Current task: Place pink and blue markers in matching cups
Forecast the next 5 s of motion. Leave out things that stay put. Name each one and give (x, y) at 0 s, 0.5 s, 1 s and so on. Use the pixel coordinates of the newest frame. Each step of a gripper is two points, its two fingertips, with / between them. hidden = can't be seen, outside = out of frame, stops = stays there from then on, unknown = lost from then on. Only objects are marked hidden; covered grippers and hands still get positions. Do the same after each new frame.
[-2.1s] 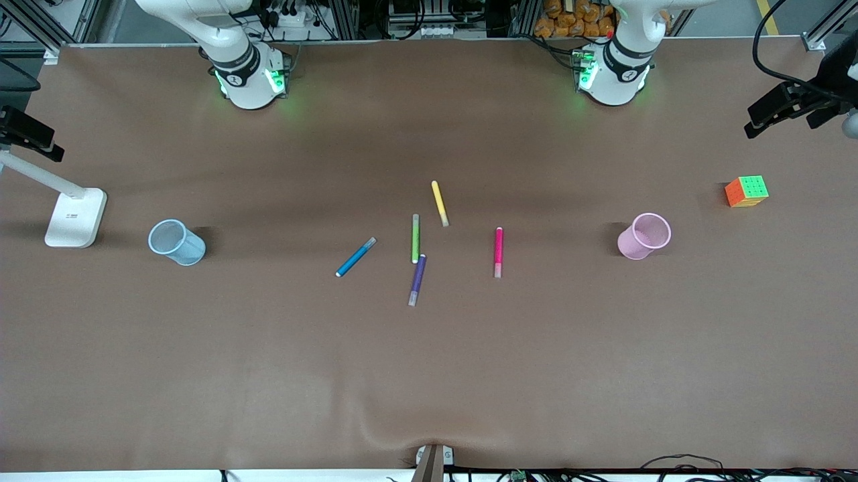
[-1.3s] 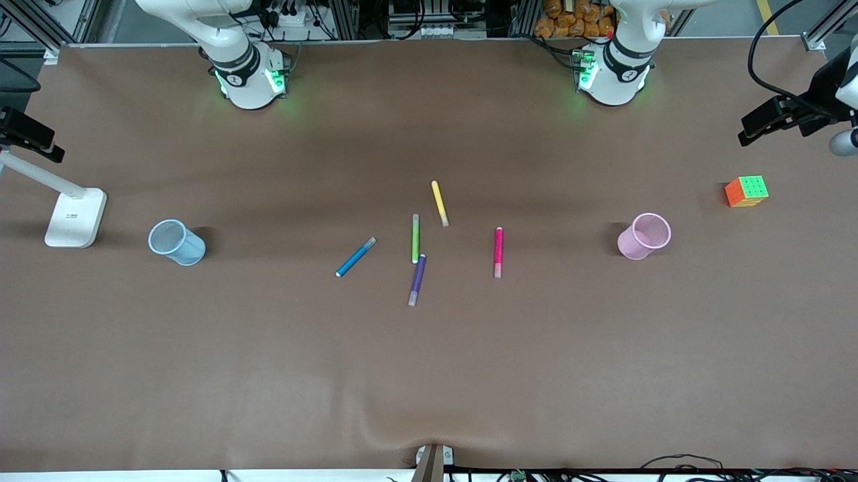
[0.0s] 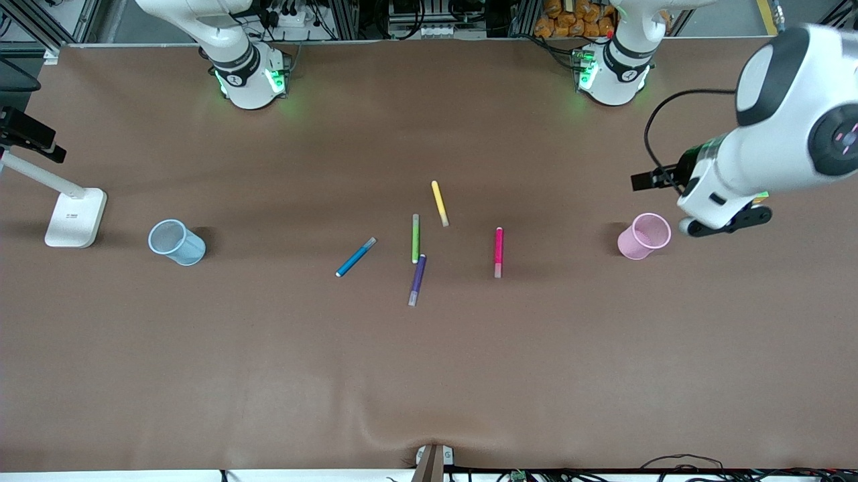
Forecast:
robot's left gripper: (639, 185)/(686, 174) (585, 205)/(627, 196) (555, 220)/(595, 212) (551, 228)/(589, 220) (539, 233)/(577, 226) (523, 235)/(560, 229) (508, 238)/(545, 234) (496, 245)/(531, 243) (486, 248)/(516, 247) (485, 250)/(510, 250) (486, 254)/(504, 255)
robot's right gripper: (5, 156)/(63, 158) (5, 156)/(63, 158) (4, 156)/(62, 158) (4, 156)/(62, 158) (3, 156)/(61, 158) (5, 156)/(63, 159) (19, 165)/(75, 167) (34, 187)/(89, 187) (74, 217)/(126, 214) (119, 237)/(166, 235) (162, 234)/(207, 239)

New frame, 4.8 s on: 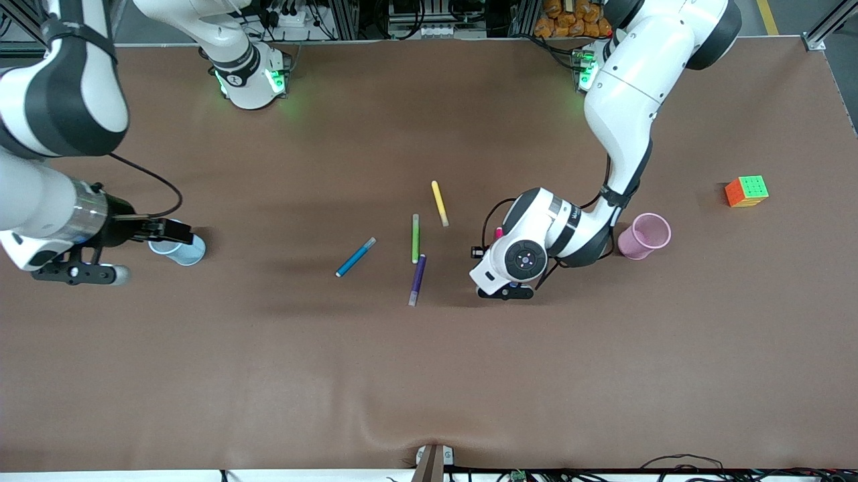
pink marker: (499, 252) (499, 252) (498, 253) (498, 256) (497, 258) (509, 269) (539, 272) (592, 258) (648, 236) (699, 217) (713, 204)
robot's left gripper: (485, 253)/(505, 253) (487, 254)/(504, 255) (493, 256)/(503, 256) (495, 257)/(501, 257) (494, 261)/(500, 262) (507, 275)/(514, 275) (534, 277)/(542, 277) (585, 267)/(593, 266) (649, 236)/(658, 234) (700, 224)/(710, 221) (713, 203)/(722, 199)
robot's right gripper: (146, 237)/(191, 239) (193, 231)/(237, 240) (240, 237)/(280, 252) (269, 238)/(306, 256) (297, 246)/(329, 265) (319, 247)/(349, 266) (329, 251)/(356, 268) (337, 253)/(359, 268) (344, 256)/(357, 264) (345, 261)/(354, 266) (348, 263)/(353, 266)

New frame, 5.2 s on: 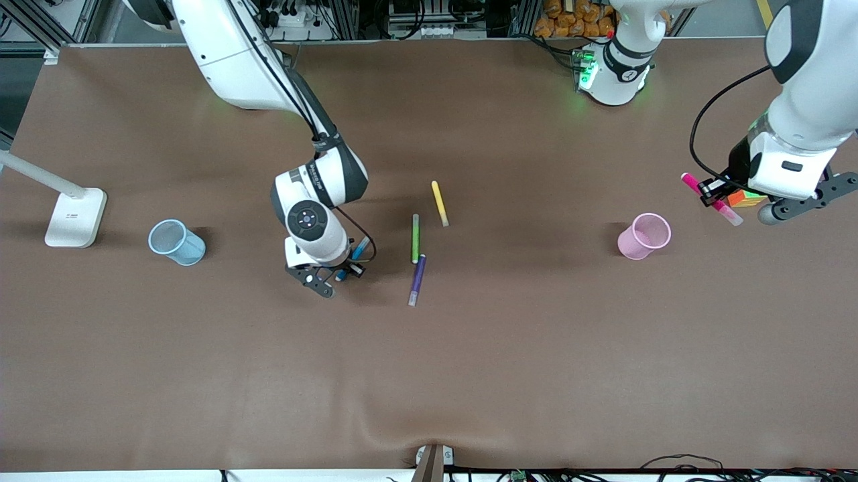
pink marker: (712, 199) (709, 206) (698, 216) (686, 227) (679, 233) (675, 234) (670, 234) (663, 236) (656, 238) stops
blue marker: (353, 260) (299, 268) (232, 271) (165, 275) (142, 260) (146, 256) (148, 254) (156, 253) (165, 251) stops
robot's left gripper: (709, 204)/(718, 200) (709, 211)/(716, 207) (694, 220)/(701, 216) (686, 232)/(692, 227) (683, 237)/(688, 231) (679, 238)/(683, 232) (672, 238)/(676, 232) (665, 238)/(669, 232) (660, 247)/(677, 222) (662, 254)/(681, 223) (663, 255)/(678, 222)
robot's right gripper: (344, 265)/(349, 268) (290, 277)/(297, 279) (215, 295)/(222, 296) (151, 294)/(159, 293) (138, 270)/(146, 268) (142, 268)/(150, 265) (143, 267)/(151, 265) (156, 262)/(163, 260) (163, 259)/(170, 257) (165, 258)/(172, 255) (156, 260)/(180, 250)

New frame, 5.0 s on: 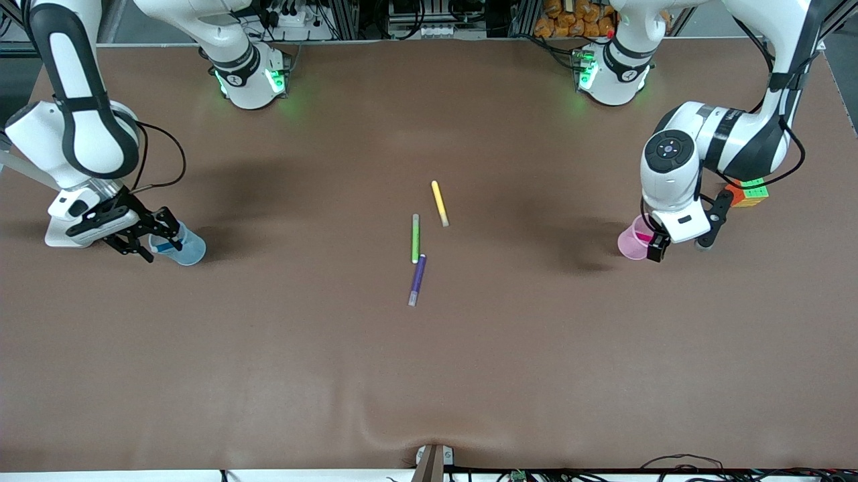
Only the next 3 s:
robot's left gripper: (663, 255)/(677, 222) (652, 252)/(665, 216) (650, 246)/(666, 209) (649, 244)/(675, 209) (629, 241)/(666, 213) (676, 218)/(729, 206) (753, 168)/(812, 163)
robot's right gripper: (155, 260)/(180, 249) (139, 268)/(174, 254) (135, 280)/(167, 265) (108, 286)/(140, 271) (92, 258)/(127, 252) (90, 253)/(136, 252) (54, 238)/(107, 237)

